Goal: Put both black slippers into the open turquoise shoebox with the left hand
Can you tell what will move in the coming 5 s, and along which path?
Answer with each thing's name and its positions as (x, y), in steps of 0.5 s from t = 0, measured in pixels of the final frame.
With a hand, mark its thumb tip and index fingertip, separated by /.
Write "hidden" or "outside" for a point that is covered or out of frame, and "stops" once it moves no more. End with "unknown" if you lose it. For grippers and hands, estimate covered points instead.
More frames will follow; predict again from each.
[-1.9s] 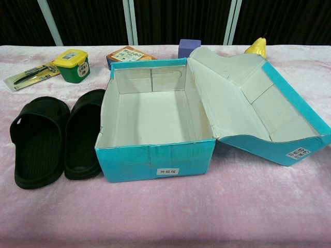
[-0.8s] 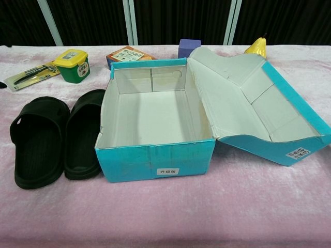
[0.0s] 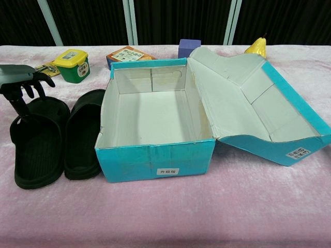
black slipper: (40, 142) (38, 143) (34, 143) (37, 141) (50, 116) (99, 55) (141, 34) (169, 56) (179, 80) (182, 95) (183, 110)
black slipper: (88, 134) (88, 134) (88, 134) (89, 133) (92, 128) (91, 132) stops
turquoise shoebox with hinged lid: (199, 115) (199, 115) (199, 115) (200, 115) (205, 113) (203, 114) (202, 114) (202, 114) (202, 116) (204, 119) (205, 121)
five-fingered robot hand: (36, 123)/(54, 86) (23, 129)/(41, 90) (16, 129)/(31, 88) (31, 117)/(46, 97) (44, 91)/(58, 74) (87, 35)/(100, 26) (125, 16)/(138, 0) (154, 39)/(166, 0) (166, 63)/(176, 24) (168, 81)/(176, 48) (168, 95)/(176, 68)

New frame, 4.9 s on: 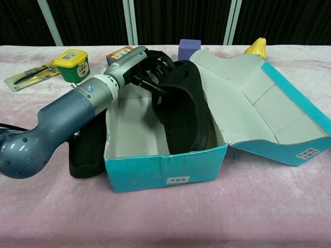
five-fingered robot hand: (168, 95)/(175, 68) (171, 99)/(181, 69) (174, 92)/(176, 61) (176, 89)/(173, 59) (176, 65)/(169, 51) (184, 34)/(173, 41) (202, 50)/(189, 57) (199, 62)/(184, 65) (195, 81)/(178, 79) (167, 77)/(168, 33) (100, 80)/(114, 21)

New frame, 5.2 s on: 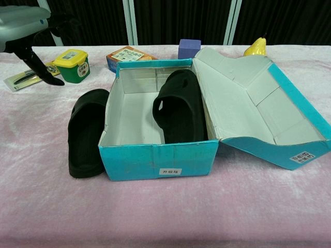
black slipper: (91, 133) (91, 133) (93, 133) (94, 132) (94, 132) (92, 138) (67, 119) (99, 82) (130, 69) (146, 83) (146, 102)
five-fingered robot hand: (64, 84)/(80, 25) (64, 115)/(77, 70) (81, 119)/(92, 78) (89, 120)/(100, 82) (92, 115)/(104, 83) (90, 113)/(100, 95) (61, 94)/(78, 70) (92, 58)/(107, 30) (122, 49)/(134, 11) (138, 69)/(150, 24) (140, 92)/(151, 48)

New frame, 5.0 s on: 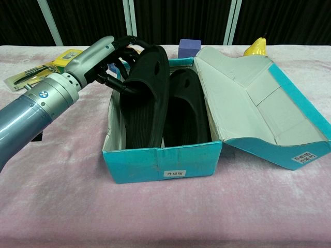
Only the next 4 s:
black slipper: (146, 102) (148, 111) (145, 110) (140, 109) (136, 111) stops
five-fingered robot hand: (140, 92)/(151, 48) (143, 104)/(156, 63) (140, 99)/(149, 56) (147, 70)/(149, 52) (151, 42)/(151, 51) (160, 38)/(158, 53) (164, 50)/(159, 62) (129, 32)/(126, 28) outside

